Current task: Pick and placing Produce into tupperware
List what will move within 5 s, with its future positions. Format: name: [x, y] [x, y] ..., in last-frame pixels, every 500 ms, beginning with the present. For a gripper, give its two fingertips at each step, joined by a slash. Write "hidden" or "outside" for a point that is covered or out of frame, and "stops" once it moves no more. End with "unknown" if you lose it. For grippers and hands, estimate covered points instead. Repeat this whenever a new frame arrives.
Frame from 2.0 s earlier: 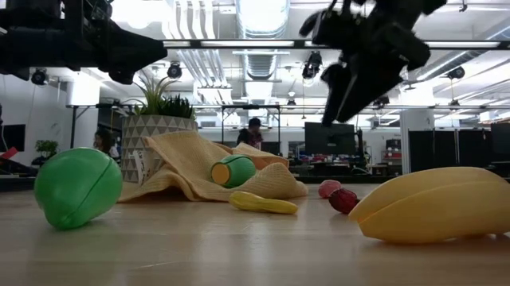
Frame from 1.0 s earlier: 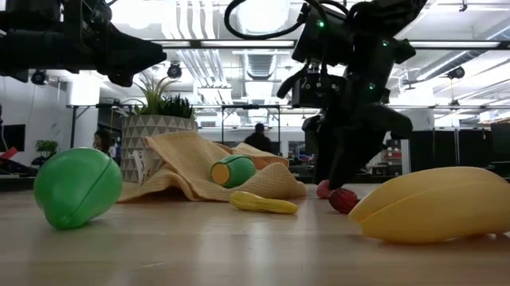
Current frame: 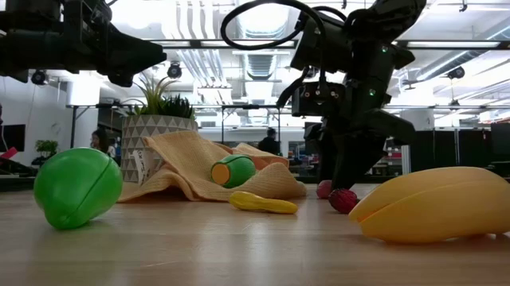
pink toy fruit: [328, 189] [330, 173] [350, 111] [375, 43] hidden hidden hidden hidden hidden hidden hidden
robot's right gripper: [332, 197]/[321, 193] [332, 194]/[329, 193] [348, 123]/[345, 124] outside outside outside outside outside outside outside/[449, 7] [401, 38]/[387, 56]

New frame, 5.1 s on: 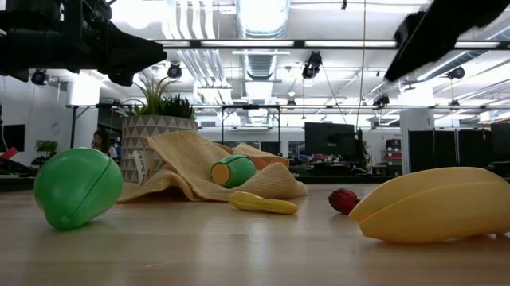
dark red toy produce: [345, 201] [345, 201] [345, 201] [345, 201] [345, 201] [345, 201] [345, 173] [345, 138] [344, 102] hidden hidden
robot's right gripper: [401, 61]/[386, 78] [382, 96]/[366, 119] [383, 144]/[364, 160] [375, 185]/[362, 190] [383, 199]/[370, 203] [387, 207]/[373, 210] [388, 210]/[383, 211] [389, 210]/[389, 210] [370, 121]/[370, 121] outside outside

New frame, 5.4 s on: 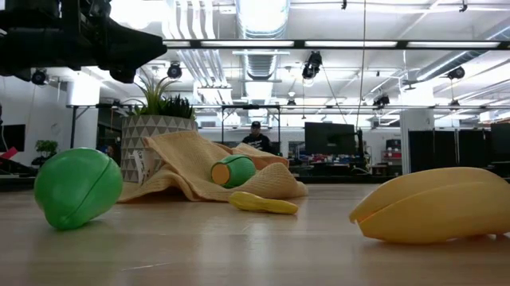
robot's right gripper: outside outside outside outside [482, 47]/[465, 64] outside outside outside/[363, 49] outside/[402, 143] [486, 239]/[395, 222] [466, 238]/[387, 221]

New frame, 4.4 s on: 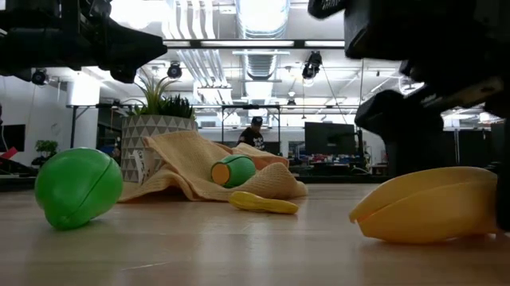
large yellow toy starfruit: [435, 205] [435, 205] [414, 199] [403, 189] [394, 146] [440, 103] [487, 60] hidden hidden hidden hidden
robot's right gripper: [497, 223]/[400, 212] [467, 239]/[387, 221] [437, 233]/[395, 222] [431, 227]/[398, 220] [394, 153]/[366, 157] [423, 69]/[398, 83] outside/[502, 45] outside outside outside outside

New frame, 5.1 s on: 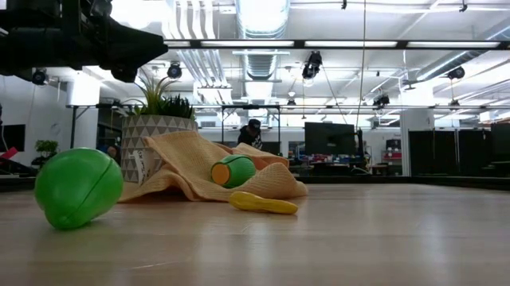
slim yellow toy squash: [263, 203] [263, 203] [263, 203] [263, 203] [263, 203] [263, 203] [263, 203] [264, 203] [266, 202] [267, 201] [272, 157]
robot's right gripper: outside outside outside/[475, 11] outside outside/[302, 4] [272, 90]/[272, 104] [251, 138]/[255, 148] [250, 201]/[254, 197] [256, 215]/[259, 209] [266, 206]/[266, 204] [265, 169]/[265, 169]

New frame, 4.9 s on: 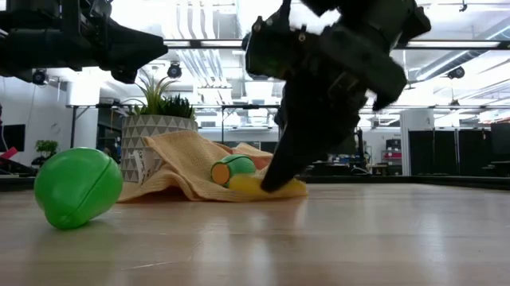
slim yellow toy squash: [267, 186] [293, 41] [446, 2] hidden hidden hidden hidden hidden hidden hidden hidden
robot's right gripper: [268, 186]/[268, 186] [284, 51]/[284, 51] [442, 5]/[442, 6] outside outside outside outside outside outside outside outside/[396, 3]

